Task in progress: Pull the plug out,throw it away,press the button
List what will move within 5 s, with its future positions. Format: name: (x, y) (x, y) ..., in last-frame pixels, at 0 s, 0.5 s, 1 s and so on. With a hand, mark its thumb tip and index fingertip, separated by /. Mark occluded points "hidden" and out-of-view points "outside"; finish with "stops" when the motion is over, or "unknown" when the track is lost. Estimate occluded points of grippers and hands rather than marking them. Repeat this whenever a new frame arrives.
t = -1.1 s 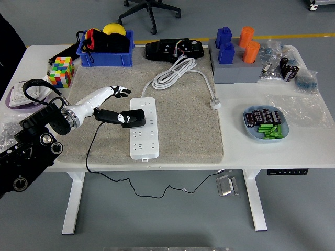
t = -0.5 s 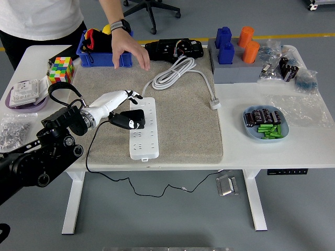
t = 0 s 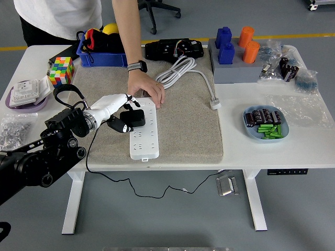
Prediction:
black power adapter plug: (132, 119) (137, 119) (119, 89) (102, 100) (105, 112) (94, 116) (94, 116) hidden hidden hidden hidden
white and black robot hand: (132, 130)/(139, 106) (137, 129)/(141, 110) (120, 100)/(120, 80) (104, 111)/(103, 93) (106, 121)/(106, 104) (121, 108)/(109, 78) (143, 105)/(137, 81) (137, 107)/(143, 100) (135, 104)/(144, 103) (134, 103)/(142, 102) (134, 98)/(143, 93)
human hand with wristwatch on the right: (129, 99)/(158, 108) (129, 100)/(158, 109) (128, 106)/(158, 109) (133, 97)/(159, 103) (135, 97)/(158, 104) (136, 97)/(158, 104) (136, 97)/(158, 104) (136, 97)/(158, 104) (136, 97)/(158, 104) (138, 97)/(158, 104) (139, 97)/(158, 103)
human hand on the left: outside outside outside outside (17, 5)/(13, 8) (22, 13)/(20, 17) stops

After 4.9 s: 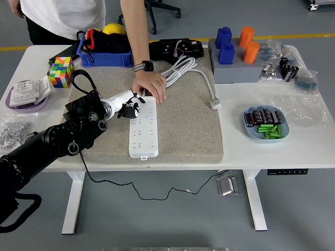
white and black robot hand: (137, 105)/(145, 102) (125, 71)/(133, 56) (87, 70)/(77, 41) (76, 62)/(57, 39) (70, 63)/(49, 39) (69, 64)/(48, 40) (68, 64)/(48, 41) (70, 66)/(50, 42) stops
human hand with wristwatch on the right: (139, 97)/(158, 104) (139, 96)/(159, 103) (15, 10)/(23, 16) outside outside outside outside outside outside outside outside

